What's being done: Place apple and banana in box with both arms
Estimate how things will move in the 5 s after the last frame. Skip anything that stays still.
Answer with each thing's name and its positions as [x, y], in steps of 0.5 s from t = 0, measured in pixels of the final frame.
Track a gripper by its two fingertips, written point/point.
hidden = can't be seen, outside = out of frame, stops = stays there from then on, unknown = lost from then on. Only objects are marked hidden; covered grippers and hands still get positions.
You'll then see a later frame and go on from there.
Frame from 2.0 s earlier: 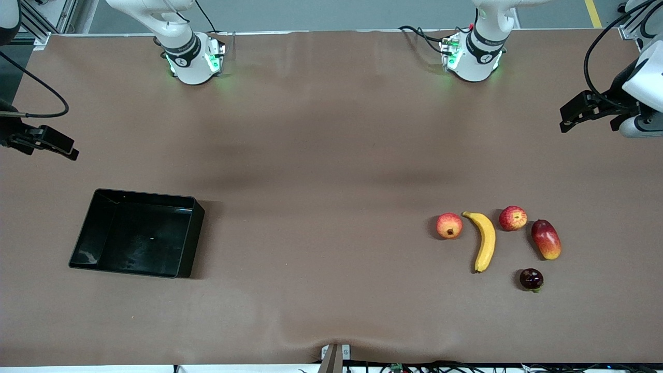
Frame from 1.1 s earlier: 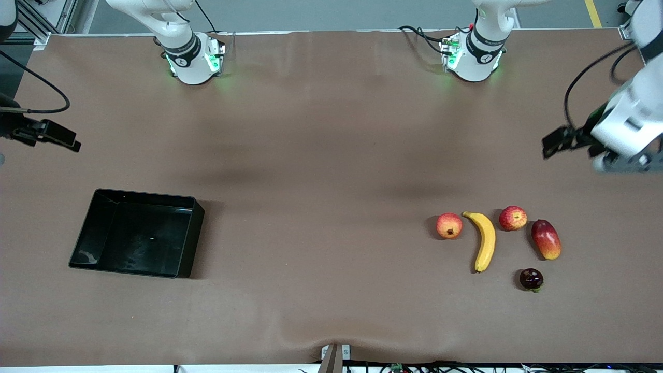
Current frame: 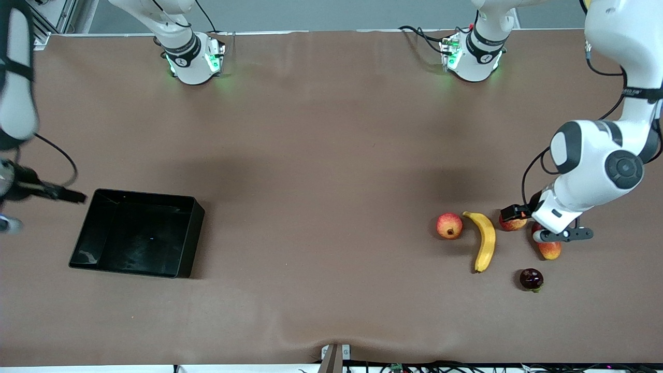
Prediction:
black box: [138, 233] [138, 233] [138, 233] [138, 233] [138, 233] [138, 233] [137, 233] [135, 232] [134, 231] [170, 234] [211, 238]
robot's left gripper: [504, 220]/[534, 218] [509, 221]/[538, 219] [503, 219]/[530, 217] [499, 218]/[523, 216] [502, 221]/[523, 220] [503, 223]/[525, 222] [497, 219]/[519, 216] stops
robot's right gripper: [51, 190]/[84, 198] [69, 204]/[101, 211] [102, 211]/[132, 216] [106, 215]/[134, 219] [76, 234]/[105, 236] [70, 228]/[98, 232] [71, 229]/[98, 233] [82, 231]/[96, 233] [92, 228]/[93, 228] [99, 238]/[100, 238] [157, 244]/[158, 244]

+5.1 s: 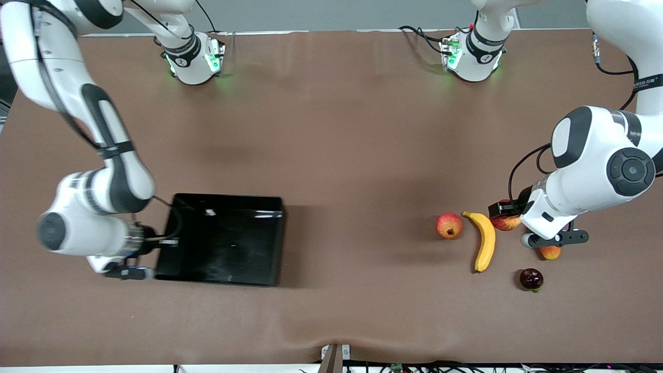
black box: [221, 239] [268, 221] [315, 202] [336, 194] stops
red apple: [506, 216] [475, 210] [445, 204] [411, 199] [375, 196] hidden hidden hidden hidden [366, 180] [366, 180]
robot's left gripper: [492, 215]/[517, 213] [477, 214]/[501, 210] [437, 205]/[461, 199] [394, 197]/[417, 190] [364, 195]/[385, 188] [352, 182]/[371, 176] [353, 180]/[372, 174] [350, 190]/[375, 181] [390, 200]/[420, 189] [464, 225]/[495, 216] [478, 241]/[505, 239]
robot's right gripper: [175, 242]/[176, 242] [237, 225]/[238, 225] [274, 205]/[275, 205] [285, 204]/[289, 204] [276, 205]/[299, 203] [269, 211]/[297, 210] [194, 243]/[223, 244] [121, 234]/[153, 233] [44, 191]/[82, 193] [23, 142]/[65, 144] [23, 134]/[65, 135]

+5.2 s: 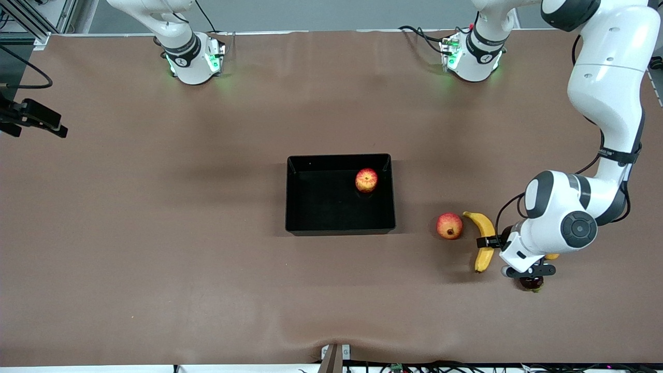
yellow banana: [484, 239] [487, 243] [497, 241] [482, 228] [417, 203] [351, 177] [331, 184] [325, 188] [319, 193] stops
robot's left gripper: [481, 244]/[506, 242] [481, 247]/[495, 247] [499, 249]/[510, 249] [480, 232]/[494, 233] [420, 212]/[433, 212] [349, 180]/[361, 180] [330, 187]/[341, 186] [325, 194]/[336, 194] [317, 193]/[327, 193] [316, 201]/[338, 201] [362, 208]/[396, 204]

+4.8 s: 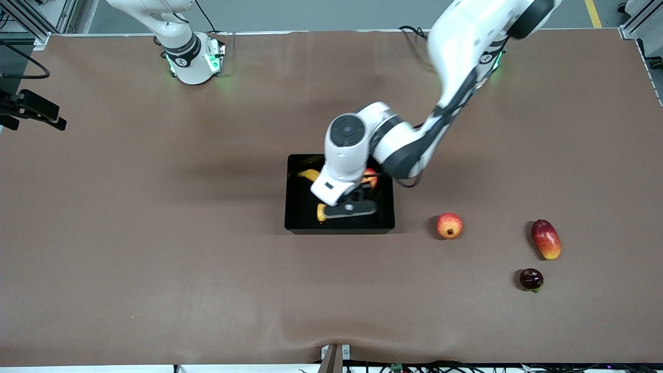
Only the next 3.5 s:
robot's left gripper: [327, 205]/[356, 202] [419, 216]/[458, 212] [492, 220]/[535, 217] [539, 193]/[585, 190] [559, 155]/[607, 155] [561, 123]/[608, 122] [554, 106]/[601, 104] [555, 111]/[601, 109]

